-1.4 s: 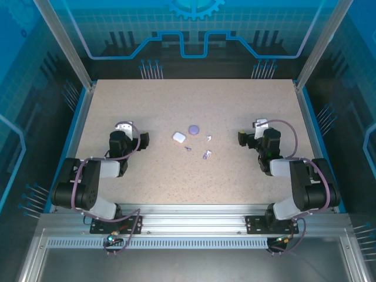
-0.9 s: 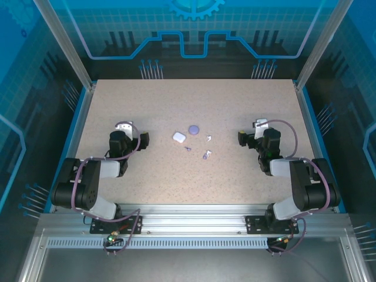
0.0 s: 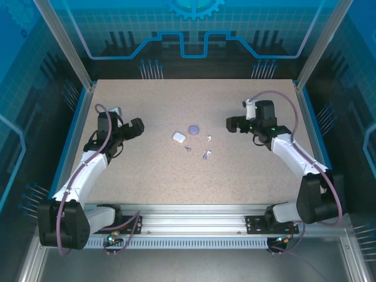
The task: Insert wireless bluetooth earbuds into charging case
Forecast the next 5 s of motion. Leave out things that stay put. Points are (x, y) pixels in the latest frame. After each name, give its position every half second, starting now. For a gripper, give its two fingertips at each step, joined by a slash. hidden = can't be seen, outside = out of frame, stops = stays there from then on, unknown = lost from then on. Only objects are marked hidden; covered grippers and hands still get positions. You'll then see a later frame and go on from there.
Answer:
white charging case: (179, 137) hidden hidden hidden hidden hidden hidden (176, 137) (174, 136) (171, 136) (169, 136)
robot's left gripper: (119, 128)/(138, 123) (128, 144)/(146, 137) (128, 148)/(146, 140) (127, 148)/(146, 141) (127, 146)/(146, 139) (129, 148)/(147, 141) (131, 147)/(147, 140) (144, 144)/(154, 136) (154, 138)/(161, 129) (164, 136)/(169, 128) (169, 135)/(172, 130)
robot's right gripper: (232, 119)/(251, 119) (192, 136)/(205, 129) (178, 142)/(187, 134) (176, 141)/(185, 133) (177, 144)/(186, 136) (178, 143)/(186, 135) (179, 142)/(186, 136) (178, 143)/(185, 137) (175, 141)/(181, 135) (171, 139)/(177, 134) (170, 140)/(176, 135)

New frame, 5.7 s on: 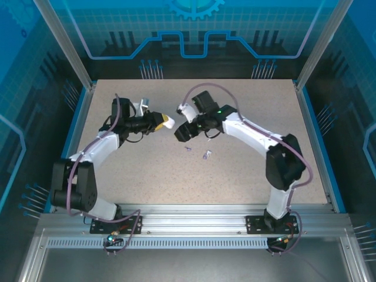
white charging case: (168, 122) (165, 103) (178, 104) (178, 105) (179, 105) (182, 108) (183, 111) (183, 114) (183, 118) stops
robot's left gripper: (166, 121)/(168, 119) (160, 99)/(162, 99) (174, 100)/(176, 101) (175, 101)/(177, 103) (176, 101)/(178, 103) (176, 101)/(180, 106) (171, 95)/(177, 102) (177, 112)/(180, 121) (180, 116)/(182, 122) stops
robot's right gripper: (176, 135)/(185, 128) (186, 116)/(192, 113) (182, 112)/(184, 109) (181, 110)/(182, 108) (180, 110)/(180, 108) (181, 111)/(182, 110) (191, 118)/(192, 117) (191, 121)/(192, 120) (187, 124)/(187, 122) stops

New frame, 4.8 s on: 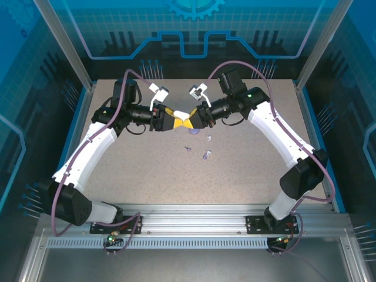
white charging case: (182, 118) (182, 117) (182, 116) (184, 121) (185, 124) (185, 125) (185, 126) (186, 127) (188, 126) (185, 129) (181, 133)
robot's left gripper: (182, 118)/(183, 123) (182, 119)/(182, 122) (182, 118)/(182, 121) (182, 120)/(182, 124) (187, 125)/(187, 129) (186, 125)/(186, 129) (186, 127)/(186, 131) (186, 130)/(186, 134) (188, 128)/(187, 132) (185, 131)/(186, 134) (181, 134)/(182, 138)
robot's right gripper: (184, 123)/(185, 122) (184, 122)/(185, 121) (184, 123)/(186, 119) (197, 125)/(201, 116) (190, 122)/(193, 113) (188, 125)/(192, 116) (189, 124)/(193, 115) (189, 118)/(195, 110) (199, 111)/(208, 103) (215, 123)/(227, 120) (215, 133)/(227, 133)

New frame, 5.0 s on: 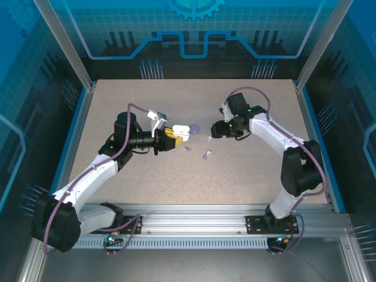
robot's right gripper: (215, 133)/(227, 133) (208, 134)/(219, 135) (206, 134)/(215, 134) (205, 136)/(213, 136) (202, 135)/(210, 135) (204, 137)/(212, 136) (204, 137)/(211, 136) (204, 137)/(209, 136) (205, 137)/(209, 136) (209, 136)/(213, 136) (210, 133)/(214, 133)

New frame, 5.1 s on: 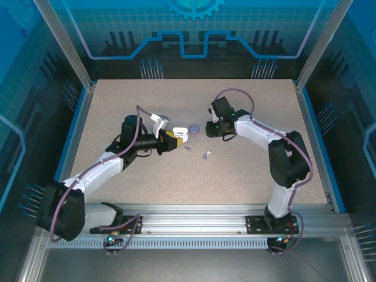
white charging case: (180, 135) (182, 134) (184, 136) (183, 134) (180, 133) (176, 133) (172, 132) stops
white earbud: hidden hidden (204, 132) (203, 149) (203, 152) (203, 152) (203, 152) (203, 152) hidden hidden hidden
robot's left gripper: (180, 136)/(182, 139) (182, 135)/(184, 138) (184, 137)/(186, 139) (185, 136)/(187, 138) (176, 132)/(178, 134) (172, 133)/(174, 135) stops
robot's right gripper: (210, 131)/(214, 131) (211, 121)/(215, 121) (203, 122)/(208, 121) (200, 121)/(205, 120) (203, 139)/(209, 137) (199, 149)/(204, 147) (199, 149)/(204, 146) (199, 152)/(205, 149) (200, 153)/(206, 149) stops

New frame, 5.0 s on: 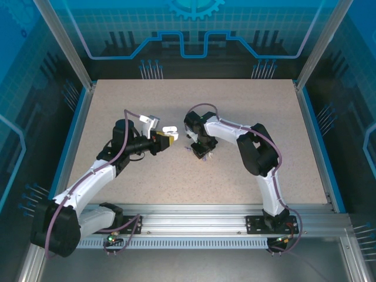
white charging case: (170, 133) (170, 133) (170, 134) (172, 136) (177, 140) (185, 142) (189, 142) (190, 141) stops
robot's left gripper: (170, 135)/(173, 137) (170, 135)/(173, 137) (170, 135)/(173, 137) (172, 137)/(175, 139) (178, 141)/(181, 142) (186, 143)/(188, 143) (190, 143)/(193, 144) (191, 142)/(193, 143) stops
robot's right gripper: (201, 155)/(207, 151) (202, 155)/(206, 152) (204, 152)/(208, 150) (205, 146)/(210, 145) (205, 139)/(209, 138) (199, 133)/(204, 132) (198, 131)/(202, 130) (195, 131)/(199, 130) stops

